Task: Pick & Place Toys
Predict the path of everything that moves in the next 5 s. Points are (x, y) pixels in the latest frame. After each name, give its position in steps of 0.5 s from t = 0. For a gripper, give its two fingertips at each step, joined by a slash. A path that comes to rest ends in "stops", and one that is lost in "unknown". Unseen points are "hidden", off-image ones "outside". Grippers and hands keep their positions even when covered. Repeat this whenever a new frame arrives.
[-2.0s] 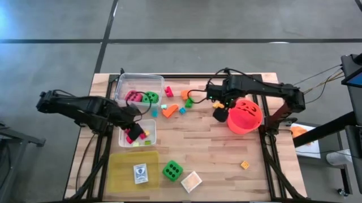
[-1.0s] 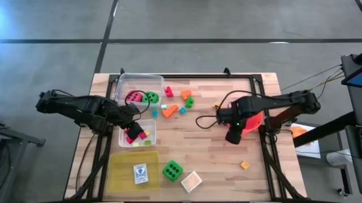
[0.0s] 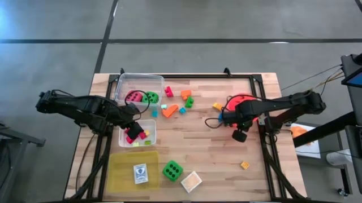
red plastic bucket with face: (243, 111) (240, 101) (239, 94) (238, 89) (240, 87) stops
blue toy brick: (222, 117) (222, 117) (222, 117) (222, 117) (222, 117) (222, 117) hidden hidden hidden hidden (206, 123)
robot's right gripper: (244, 128)/(244, 128) (241, 116)/(241, 116) (238, 109)/(238, 109) (237, 102)/(237, 102) (234, 103)/(234, 103) (225, 120)/(225, 119) (224, 126)/(219, 117) (225, 123)/(218, 117) (225, 121)/(219, 116) (223, 120)/(220, 117) (214, 131)/(213, 127)

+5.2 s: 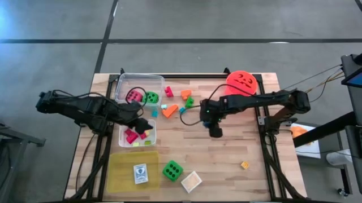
blue toy brick: (206, 123) (188, 109) (176, 103) (167, 99) (160, 96) (160, 96) (158, 97) (157, 95) hidden hidden hidden
robot's left gripper: (148, 125)/(153, 128) (168, 117)/(168, 117) (164, 105)/(158, 104) (159, 99)/(151, 98) (156, 99)/(147, 99) (154, 99)/(152, 100) (153, 99)/(153, 99) (151, 98)/(151, 98) (151, 105)/(151, 105) (136, 125)/(136, 125) (133, 138)/(133, 138)
robot's right gripper: (206, 128)/(205, 124) (182, 112)/(182, 108) (170, 103)/(170, 98) (158, 98)/(158, 92) (157, 98)/(157, 93) (157, 98)/(157, 92) (157, 99)/(157, 93) (157, 104)/(156, 90) (170, 111)/(172, 100) (192, 123)/(195, 112) (198, 131)/(200, 120)

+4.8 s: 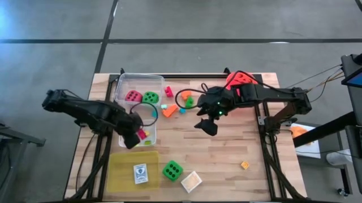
robot's left gripper: (133, 136)/(133, 136) (136, 142)/(136, 142) (137, 139)/(137, 139) (140, 138)/(140, 138) (138, 138)/(138, 138) (138, 139)/(138, 139) (135, 139)/(139, 144) (134, 138)/(140, 144) (136, 136)/(142, 143) (145, 138)/(150, 146) (150, 141)/(155, 148)
robot's right gripper: (195, 127)/(197, 116) (199, 134)/(200, 123) (199, 135)/(200, 123) (198, 135)/(200, 123) (198, 135)/(200, 123) (198, 134)/(200, 123) (198, 134)/(200, 123) (198, 135)/(199, 123) (205, 151)/(202, 138) (201, 168)/(196, 155) (202, 177)/(195, 165)

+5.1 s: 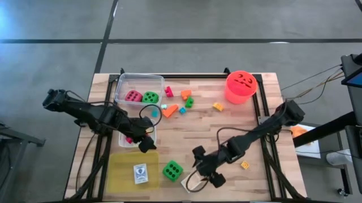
white and pale orange card deck: (191, 182) (191, 182) (191, 182) (191, 182) (191, 182) (191, 182) (191, 182) (191, 181) (191, 181) (191, 181) (191, 168)
robot's left gripper: (151, 143)/(155, 149) (148, 151)/(152, 158) stops
robot's right gripper: (201, 180)/(194, 168) (194, 185)/(187, 173) (200, 186)/(192, 175) (199, 184)/(192, 174) (199, 185)/(192, 173) (200, 184)/(193, 173) (200, 186)/(192, 172) (197, 186)/(189, 173) (199, 183)/(191, 170) (199, 183)/(193, 173) (199, 182)/(194, 171)

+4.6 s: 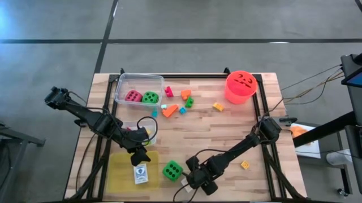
white and pale orange card deck: (191, 181) (190, 165) (190, 149) (188, 136) (185, 133) (183, 132) (183, 132) (175, 133) (151, 145) (123, 169) hidden
robot's left gripper: (147, 153)/(150, 161) (148, 153)/(153, 159) (167, 143)/(171, 144) (175, 135)/(180, 134) (177, 132)/(182, 131) (180, 133)/(182, 133) (181, 133)/(182, 133) (176, 132)/(177, 132) (151, 144)/(152, 144) (122, 168)/(123, 170) (121, 172)/(121, 174)
robot's right gripper: (199, 183)/(193, 173) (200, 181)/(195, 169) (196, 155)/(198, 142) (192, 144)/(196, 132) (188, 141)/(192, 129) (187, 141)/(190, 129) (187, 142)/(190, 127) (187, 145)/(191, 128) stops

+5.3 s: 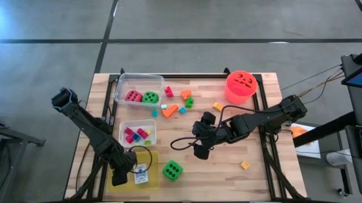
robot's left gripper: (122, 173)/(122, 175) (122, 175)/(122, 176) (124, 175)/(124, 178) (124, 174)/(124, 177) (124, 170)/(124, 180) (121, 169)/(123, 181) (117, 167)/(122, 178) (119, 168)/(127, 176) (133, 164)/(142, 170) (155, 162)/(162, 166) (158, 160)/(166, 168)
robot's right gripper: (189, 143)/(194, 127) (189, 143)/(194, 127) (189, 143)/(194, 127) (190, 144)/(194, 128) (190, 144)/(194, 128) (189, 144)/(193, 128) (189, 144)/(193, 128) (189, 144)/(194, 129) (190, 146)/(197, 132) (194, 146)/(201, 134) (196, 147)/(204, 134)

